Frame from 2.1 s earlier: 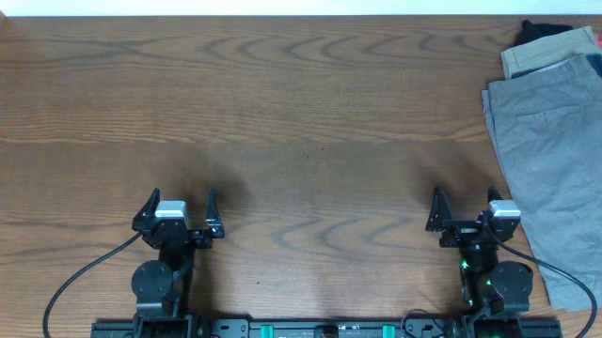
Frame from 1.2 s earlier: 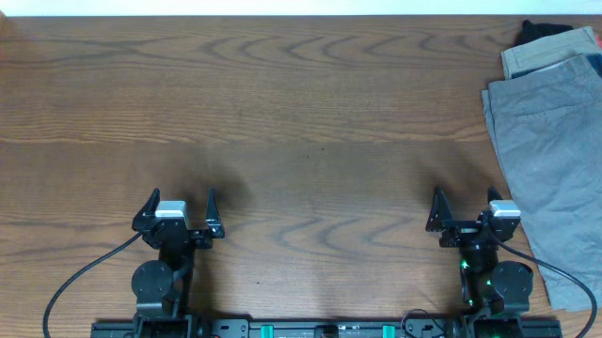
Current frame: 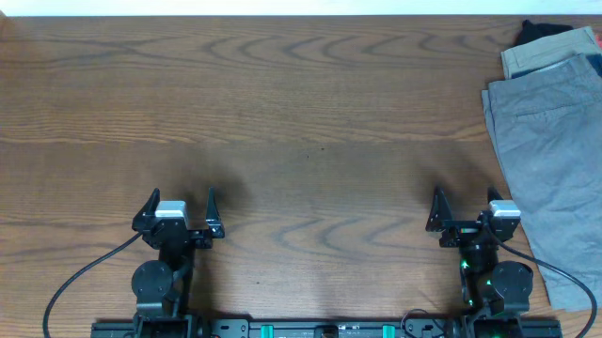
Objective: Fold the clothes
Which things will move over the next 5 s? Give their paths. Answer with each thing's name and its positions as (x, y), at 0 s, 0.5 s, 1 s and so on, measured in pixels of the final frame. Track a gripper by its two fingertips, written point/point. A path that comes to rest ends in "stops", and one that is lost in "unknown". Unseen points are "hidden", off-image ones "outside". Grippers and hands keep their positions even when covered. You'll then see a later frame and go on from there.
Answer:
robot's right gripper: (439, 187)/(488, 187) (439, 187)/(488, 187) (439, 187)/(488, 187) (439, 187)/(488, 187) (434, 184)/(476, 182) (438, 185)/(473, 175) (475, 138)/(529, 141) (481, 67)/(536, 77) (485, 83)/(536, 88) (477, 109)/(523, 108) (475, 113)/(518, 109)

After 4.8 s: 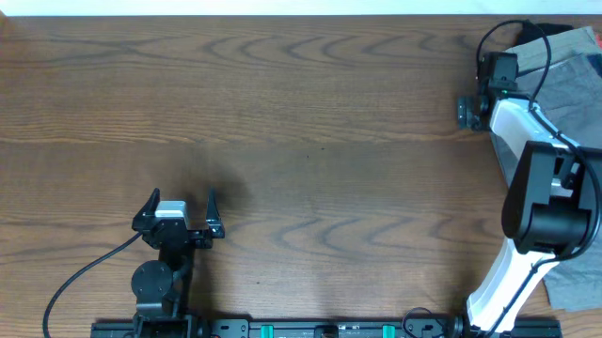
grey shorts: (559, 175) (559, 175) (559, 175) (561, 176) (562, 176) (554, 176) (511, 172) (454, 170) (403, 173) (362, 175) (362, 175)
robot's right gripper: (474, 112)/(520, 109) (486, 114)/(522, 112) (498, 118)/(510, 117) (507, 114)/(507, 114) (509, 111)/(509, 111) (500, 99)/(500, 99) (420, 85)/(420, 85) (301, 133)/(301, 133) (275, 158)/(292, 146) (410, 114)/(447, 120) (479, 153)/(522, 177)

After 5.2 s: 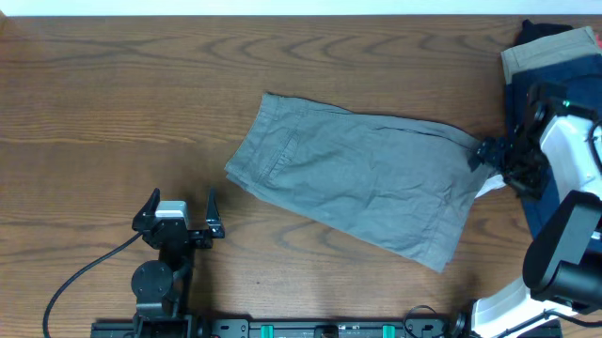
grey shorts: (362, 175) (362, 173) (361, 170) (353, 156) (349, 149) stops
robot's left gripper: (161, 191)/(212, 191) (161, 191)/(212, 191) (161, 191)/(212, 191) (161, 191)/(212, 191) (161, 191)/(212, 191) (161, 191)/(212, 191) (161, 191)/(212, 191) (158, 191)/(209, 191) (161, 184)/(213, 186) (159, 145)/(213, 148) (184, 145)/(230, 143)
robot's right gripper: (475, 169)/(516, 194) (455, 175)/(489, 199) (467, 173)/(467, 173) (449, 126)/(449, 126) (436, 119)/(441, 121) (455, 110)/(492, 130) (445, 116)/(482, 134) (468, 119)/(509, 138) stops

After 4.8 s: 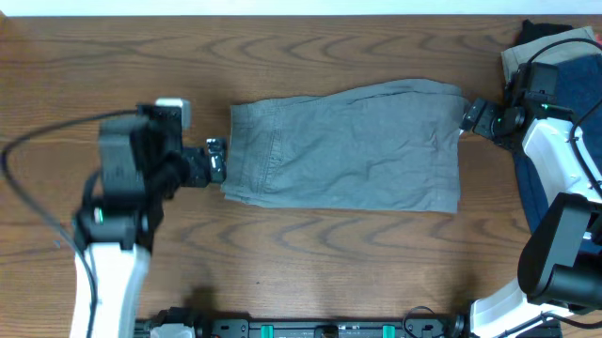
grey shorts: (350, 150) (350, 150) (350, 150) (351, 150) (352, 150) (350, 148) (311, 146) (272, 143) (293, 140) (305, 139) (312, 142)
robot's left gripper: (177, 141)/(226, 144) (192, 124)/(235, 122) (212, 145)/(250, 139) (217, 158)/(248, 148) (242, 161)/(268, 151) (257, 170)/(257, 169) (207, 160)/(208, 159) (186, 137)/(187, 137) (236, 115)/(237, 115) (301, 116)/(302, 116) (327, 133)/(329, 133)

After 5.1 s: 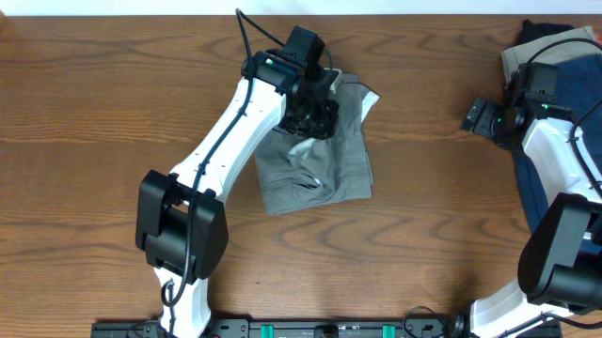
robot's left gripper: (329, 132)/(334, 133) (329, 125)/(339, 127) (334, 140)/(340, 142) (367, 180)/(369, 180) (376, 191)/(378, 192) (355, 102)/(358, 104) (355, 114)/(359, 115) (354, 110)/(364, 114) (311, 73)/(355, 88) (240, 128)/(281, 127) (259, 160)/(291, 154)

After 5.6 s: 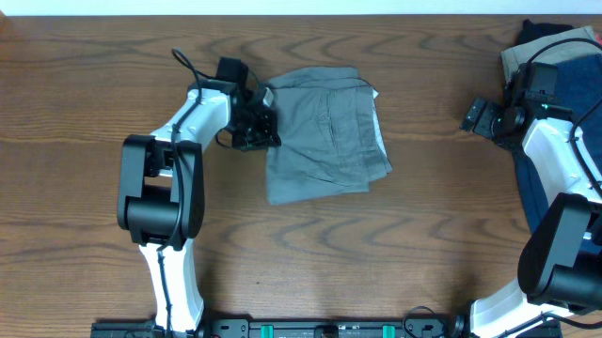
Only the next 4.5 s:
grey shorts: (325, 134) (234, 102) (172, 89) (147, 79) (141, 66) (140, 59) stops
robot's left gripper: (278, 142)/(279, 142) (196, 117)/(197, 116) (107, 140)/(108, 139) (129, 117)/(129, 116) (140, 95)/(140, 94) (143, 100)/(146, 83) (140, 130)/(147, 110) (119, 152)/(134, 127) (145, 176)/(171, 158) (166, 238)/(214, 218)

